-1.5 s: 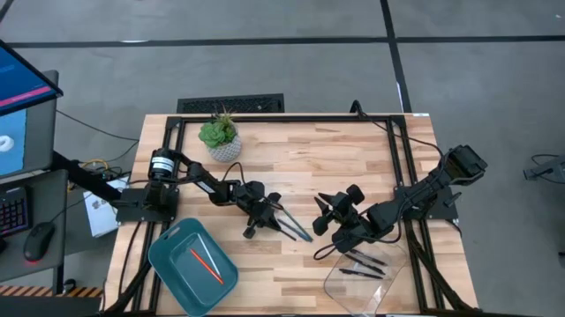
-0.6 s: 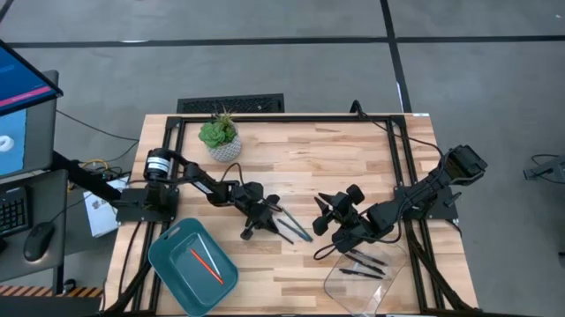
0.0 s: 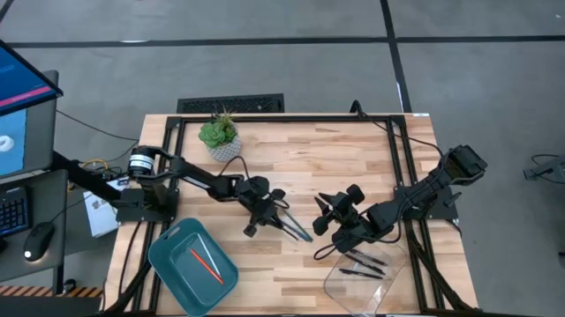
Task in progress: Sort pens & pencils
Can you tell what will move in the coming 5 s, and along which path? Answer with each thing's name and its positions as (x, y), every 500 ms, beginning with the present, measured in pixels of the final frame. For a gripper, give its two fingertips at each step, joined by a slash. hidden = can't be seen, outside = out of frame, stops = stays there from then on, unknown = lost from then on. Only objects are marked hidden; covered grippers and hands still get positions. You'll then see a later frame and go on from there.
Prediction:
black pencil: (281, 228) (276, 225) (272, 222) (238, 254) (224, 251) (204, 254) (190, 262) (190, 266) (196, 267) (200, 266) (207, 272)
robot's left gripper: (282, 228)/(281, 229) (280, 227)/(279, 228) (272, 223)/(272, 223) (238, 250)/(238, 251) (222, 259)/(221, 260) (201, 253)/(200, 253) (191, 261)/(190, 261) (195, 268)/(195, 269) (199, 269)/(199, 270) (200, 270)/(200, 270) (204, 265)/(201, 269)

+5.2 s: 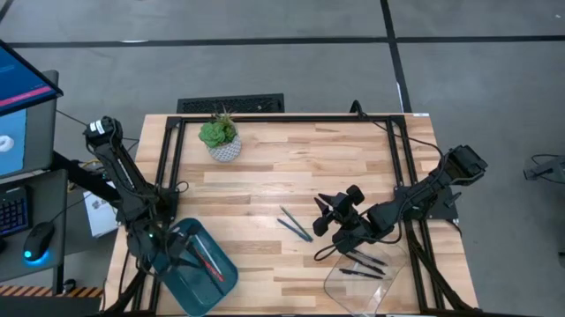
black pencil: (211, 276) (204, 279) (197, 281) stops
robot's left gripper: (205, 265)/(203, 268) (195, 271)/(193, 275) (222, 223)/(221, 227) (238, 201)/(238, 204) (254, 198)/(254, 202) (266, 201)/(265, 205) (274, 203)/(273, 209) (285, 209)/(283, 214) stops

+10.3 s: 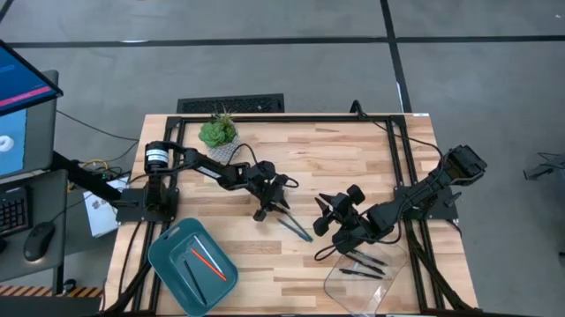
robot's left gripper: (289, 210)/(287, 213) (296, 215)/(293, 218) (297, 217)/(295, 220) (294, 219)/(292, 222) (295, 223)/(294, 226) (290, 224)/(288, 228) (284, 230)/(282, 233) (285, 223)/(283, 226) (286, 213)/(285, 217) (288, 213)/(287, 217) (288, 220)/(286, 224)

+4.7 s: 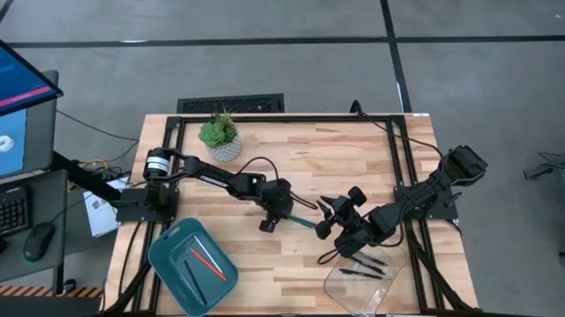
robot's left gripper: (288, 214)/(287, 218) (289, 221)/(287, 225) (291, 212)/(289, 216) (297, 214)/(296, 219) (295, 210)/(294, 214) (292, 207)/(291, 211) (290, 208)/(288, 212) (288, 204)/(287, 208) (292, 209)/(291, 213) (296, 212)/(295, 216) (300, 209)/(299, 213)

